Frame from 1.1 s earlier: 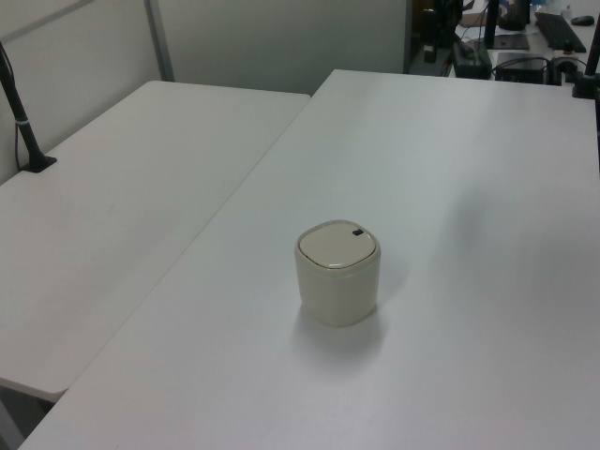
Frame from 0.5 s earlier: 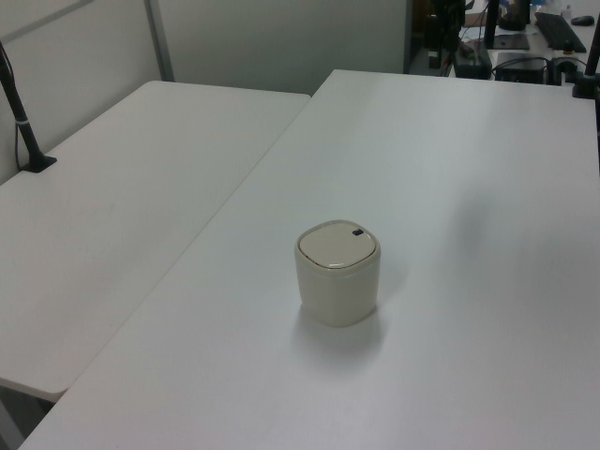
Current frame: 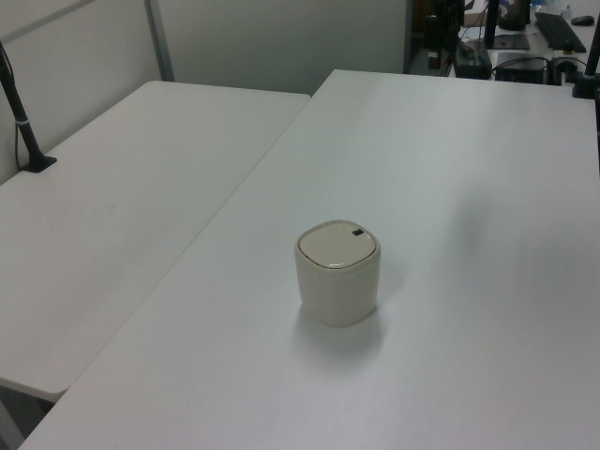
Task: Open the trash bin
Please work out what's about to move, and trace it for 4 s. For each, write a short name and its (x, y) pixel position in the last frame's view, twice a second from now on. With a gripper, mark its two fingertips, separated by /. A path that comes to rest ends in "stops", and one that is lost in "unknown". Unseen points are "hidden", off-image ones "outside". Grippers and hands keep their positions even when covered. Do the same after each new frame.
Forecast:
gripper: (451, 53)/(435, 69) (437, 75)/(435, 82) (409, 129)/(409, 129) (377, 185)/(377, 185) (348, 226)/(348, 227) (348, 237)/(348, 238) (375, 171)/(377, 173) (429, 75)/(434, 87) (457, 56)/(443, 71)

